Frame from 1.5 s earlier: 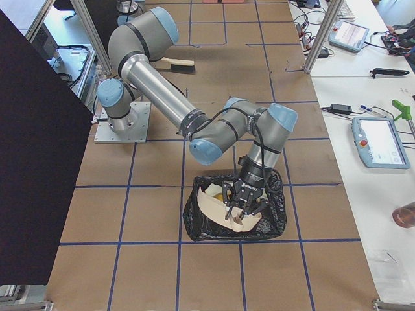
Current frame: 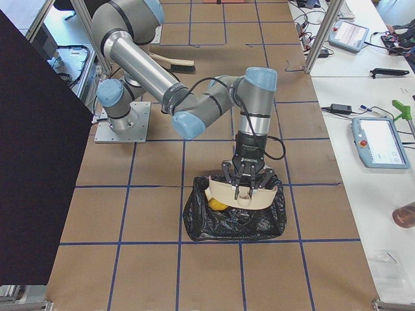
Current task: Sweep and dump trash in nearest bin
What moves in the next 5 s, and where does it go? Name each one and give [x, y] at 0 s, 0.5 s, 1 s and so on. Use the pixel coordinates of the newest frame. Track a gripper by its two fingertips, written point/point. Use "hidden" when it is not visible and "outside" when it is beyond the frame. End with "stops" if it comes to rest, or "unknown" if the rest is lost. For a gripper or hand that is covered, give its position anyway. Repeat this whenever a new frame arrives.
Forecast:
beige dustpan: [243, 194] [246, 171] [255, 149] [273, 127] [271, 106] [268, 86] [264, 70] [259, 66] [256, 64] stops
robot's left gripper: outside/[219, 5] outside/[219, 5] outside/[219, 5] outside/[219, 5] outside/[219, 5] outside/[219, 3] outside outside outside outside outside
robot's right gripper: [237, 201]/[248, 203] [237, 178]/[247, 178] [241, 160]/[251, 160] [251, 136]/[259, 137] [251, 107]/[257, 110] [246, 82]/[250, 86] [241, 70]/[243, 75] [236, 64]/[237, 68] stops

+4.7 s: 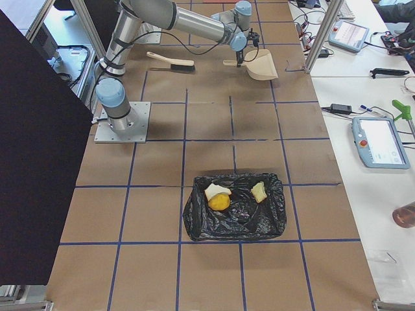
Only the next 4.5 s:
robot's right gripper: [238, 63]/[238, 67] [235, 62]/[235, 65] [233, 61]/[234, 64] [235, 59]/[235, 65] [237, 54]/[238, 64] [233, 51]/[235, 62] [222, 51]/[225, 65] [213, 52]/[216, 66] [211, 48]/[213, 61] [213, 47]/[215, 60]

